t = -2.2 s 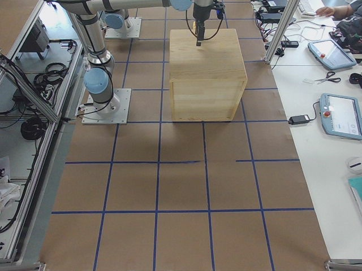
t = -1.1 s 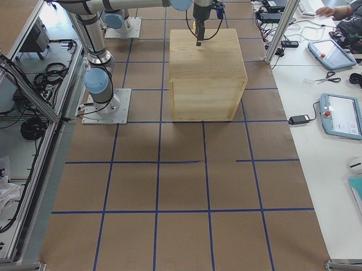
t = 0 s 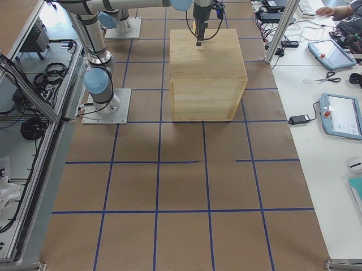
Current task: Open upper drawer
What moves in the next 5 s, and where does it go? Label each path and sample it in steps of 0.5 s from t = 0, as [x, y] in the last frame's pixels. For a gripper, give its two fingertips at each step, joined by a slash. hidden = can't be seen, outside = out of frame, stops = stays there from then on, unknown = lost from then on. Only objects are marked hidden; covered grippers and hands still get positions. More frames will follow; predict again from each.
robot's left gripper: [204, 25]/[206, 29] [202, 32]/[204, 34] [201, 34]/[203, 36] [200, 35]/[203, 38] [200, 37]/[202, 40] [200, 37]/[202, 40] [201, 36]/[202, 39] [204, 31]/[205, 35] [206, 28]/[207, 31] [205, 31]/[206, 34] [203, 32]/[205, 35]

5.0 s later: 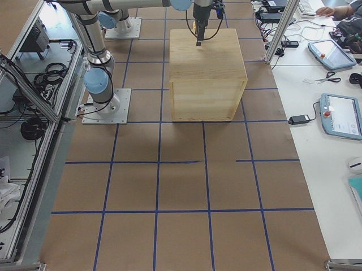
wooden upper drawer: hidden hidden hidden [203, 41] [203, 39] [202, 35] [202, 31] [201, 27] stops
robot's left gripper: [203, 32]/[205, 34] [203, 34]/[204, 36] [202, 34]/[203, 37] [203, 32]/[203, 35] [203, 30]/[202, 34] [203, 26]/[202, 31] [203, 20]/[203, 24] [203, 16]/[202, 21] [203, 9]/[202, 13] outside outside

